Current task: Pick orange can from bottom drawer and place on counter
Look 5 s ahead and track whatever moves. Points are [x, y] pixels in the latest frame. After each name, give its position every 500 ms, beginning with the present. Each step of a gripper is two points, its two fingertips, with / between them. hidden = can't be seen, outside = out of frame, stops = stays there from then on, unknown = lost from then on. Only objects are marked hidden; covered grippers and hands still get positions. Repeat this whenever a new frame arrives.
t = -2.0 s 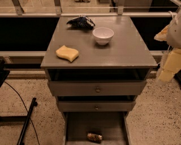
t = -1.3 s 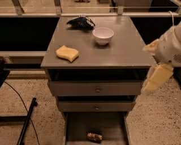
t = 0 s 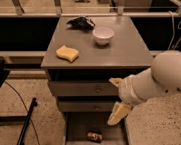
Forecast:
robot gripper with yellow fingers: [109, 80]/[109, 123] [108, 89]/[105, 127] [107, 94]/[104, 130] [106, 98]/[104, 132] [105, 102]/[105, 134] [107, 110]/[108, 139] [107, 111]/[110, 139] [105, 112]/[108, 138] [103, 114]/[105, 139] [101, 116]/[102, 140] [101, 116]/[101, 140]

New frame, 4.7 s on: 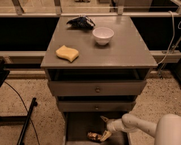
orange can: [95, 137] [95, 137] [95, 137] [95, 137] [95, 137] [95, 137] [94, 136] [94, 135] [94, 135] [95, 134] [99, 132]
robot gripper with yellow fingers: [101, 116]/[101, 140] [101, 117]/[101, 141] [100, 118]/[100, 143] [99, 120]/[98, 143] [98, 121]/[98, 143] [98, 122]/[97, 143] [97, 126]/[96, 141] [97, 128]/[97, 139] [97, 129]/[97, 139] [97, 128]/[98, 139] [102, 125]/[102, 137]

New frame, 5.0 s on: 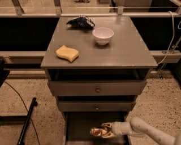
orange can: [99, 132] [107, 129] [119, 122] [126, 116] [127, 114] [131, 105] [134, 95] [130, 79] [124, 62] [119, 55] [115, 48]
robot gripper with yellow fingers: [102, 125]/[102, 137] [110, 122]/[112, 135] [121, 115]/[124, 129] [129, 108]/[133, 122] [129, 106]/[134, 120] [134, 97]/[139, 113] [137, 85]/[141, 102] [132, 69]/[138, 86] [126, 51]/[132, 69] [122, 45]/[127, 62] [119, 39]/[122, 54]

